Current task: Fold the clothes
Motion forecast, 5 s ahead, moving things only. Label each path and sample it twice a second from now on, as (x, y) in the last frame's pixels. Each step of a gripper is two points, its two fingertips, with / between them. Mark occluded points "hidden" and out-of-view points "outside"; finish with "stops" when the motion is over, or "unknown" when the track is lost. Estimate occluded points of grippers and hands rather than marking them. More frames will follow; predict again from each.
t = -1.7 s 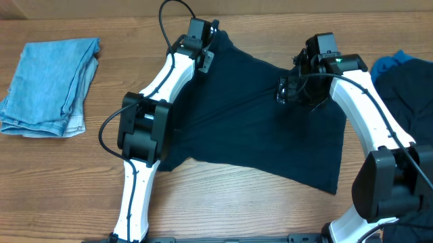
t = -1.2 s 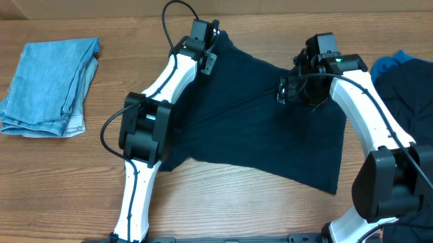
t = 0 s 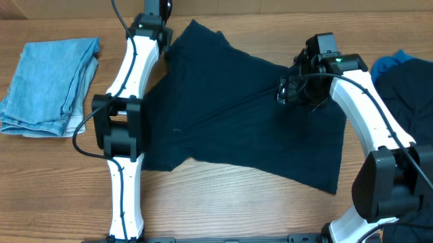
dark navy t-shirt: (241, 109) (240, 108) (239, 106) (238, 106) (238, 106) (234, 103) stops
robot's left gripper: (141, 33)/(160, 39) (179, 60)/(182, 61) (148, 33)/(156, 35) (174, 40)/(175, 41) (172, 43)/(172, 43) (132, 27)/(157, 29) (124, 70)/(162, 62) (129, 118)/(169, 109) (143, 131)/(176, 122) stops
robot's right gripper: (274, 103)/(301, 102) (282, 102)/(311, 103) (282, 102)/(311, 103) (282, 101)/(312, 102) (284, 102)/(314, 102) (283, 99)/(314, 99) (323, 85)/(352, 98) (338, 135)/(376, 157) (318, 171)/(340, 193) (321, 173)/(333, 187) (315, 185)/(333, 205)

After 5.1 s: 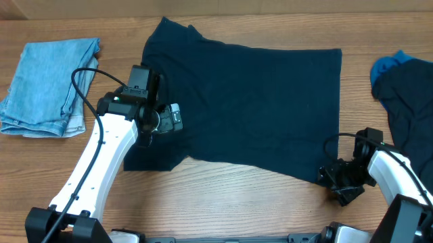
dark navy t-shirt: (233, 103) (233, 103) (233, 103) (233, 103) (233, 103) (233, 103) (233, 103) (233, 103) (233, 103) (234, 99) (236, 93)
robot's left gripper: (143, 131)/(176, 122) (144, 132)/(174, 122) (109, 164)/(137, 143) (120, 162)/(138, 149) (129, 150)/(132, 147) (129, 153)/(132, 150) (117, 154)/(133, 145) (120, 155)/(139, 149) (132, 152)/(134, 152) (130, 143)/(130, 143) (127, 126)/(127, 126)
robot's right gripper: (316, 184)/(332, 202) (324, 183)/(325, 183) (325, 181)/(325, 181) (324, 180)/(325, 181) (324, 180)/(326, 181) (325, 180)/(325, 180) (325, 180)/(325, 180) (326, 180)/(326, 180) (326, 180)/(326, 180) (334, 169)/(335, 169) (340, 153)/(340, 153)

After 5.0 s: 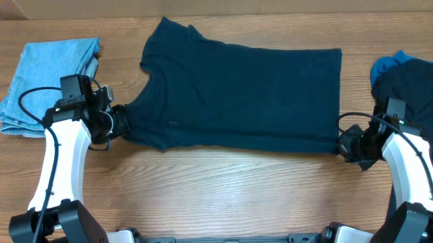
dark navy t-shirt: (235, 93) (238, 86) stops
robot's left gripper: (127, 127)/(127, 127) (123, 109)/(123, 109) (128, 106)/(128, 106) (128, 99)/(129, 99) (123, 97)/(135, 92) (154, 97)/(155, 97) (164, 104)/(169, 104) (167, 109)/(176, 116) (167, 110)/(178, 121) (169, 111)/(172, 115) (169, 80)/(169, 80)
robot's right gripper: (339, 155)/(340, 155) (334, 133)/(334, 133) (333, 125)/(333, 125) (336, 119)/(336, 119) (324, 110)/(343, 122) (327, 122)/(327, 122) (320, 122)/(320, 122) (320, 118)/(320, 118) stops

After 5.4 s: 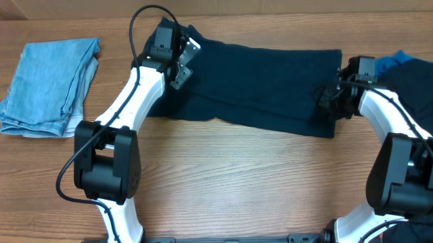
dark navy t-shirt: (239, 82) (239, 82) (239, 82) (239, 82) (239, 82) (239, 82) (241, 86) (244, 89) stops
robot's left gripper: (166, 63)/(181, 74) (170, 95)/(172, 96) (171, 106)/(173, 106) (171, 106)/(173, 107) (169, 106)/(174, 108) (173, 104)/(173, 104) (171, 114)/(171, 114) (175, 138)/(175, 138) (161, 107)/(161, 107) (153, 120)/(153, 120) (155, 117)/(155, 117)
robot's right gripper: (315, 105)/(325, 108) (320, 116)/(320, 116) (299, 126)/(299, 126) (297, 118)/(297, 118) (310, 96)/(313, 96) (294, 116)/(294, 116) (298, 133)/(298, 133) (312, 132)/(313, 132) stops

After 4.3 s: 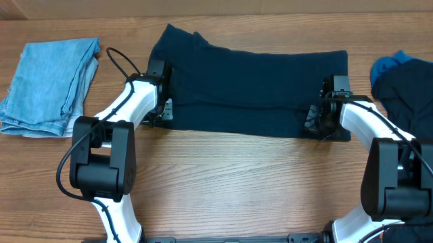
robot's left gripper: (154, 119)/(154, 119) (155, 129)/(155, 129) (155, 116)/(155, 116) (155, 125)/(155, 125) (157, 135)/(157, 135) (160, 102)/(170, 103) (176, 105)/(176, 105) (162, 84)/(177, 89) (150, 10)/(178, 12) (129, 9)/(157, 6) (146, 30)/(169, 28)
robot's right gripper: (313, 131)/(314, 131) (313, 131)/(314, 131) (313, 131)/(314, 131) (314, 135)/(323, 136) (308, 122)/(335, 127) (305, 125)/(331, 130) (305, 125)/(331, 130) (304, 124)/(331, 129) (317, 60)/(351, 64) (341, 39)/(374, 45) (331, 50)/(361, 54)

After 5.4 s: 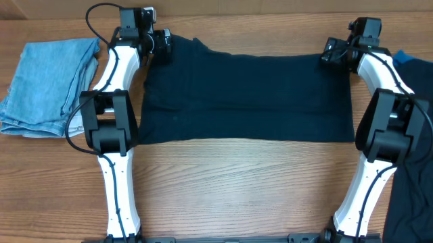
dark navy t-shirt: (244, 94) (244, 94) (244, 94) (244, 94) (244, 93) (244, 92) (244, 92) (245, 95) (245, 97) (245, 100) (245, 105)
robot's left gripper: (150, 41)/(171, 38) (150, 41)/(172, 39) (152, 41)/(171, 39) (162, 43)/(179, 45) (167, 43)/(168, 43) (163, 34)/(163, 34) (162, 37)/(162, 37) (158, 49)/(158, 49) (151, 51)/(151, 51) (155, 60)/(155, 60) (156, 69)/(156, 69)
robot's right gripper: (327, 53)/(357, 56) (329, 56)/(348, 58) (331, 56)/(345, 57) (331, 56)/(345, 58) (338, 57)/(338, 57) (338, 56)/(338, 56) (334, 49)/(334, 49) (335, 54)/(335, 54) (340, 55)/(340, 55) (346, 68)/(346, 68) (346, 78)/(346, 78)

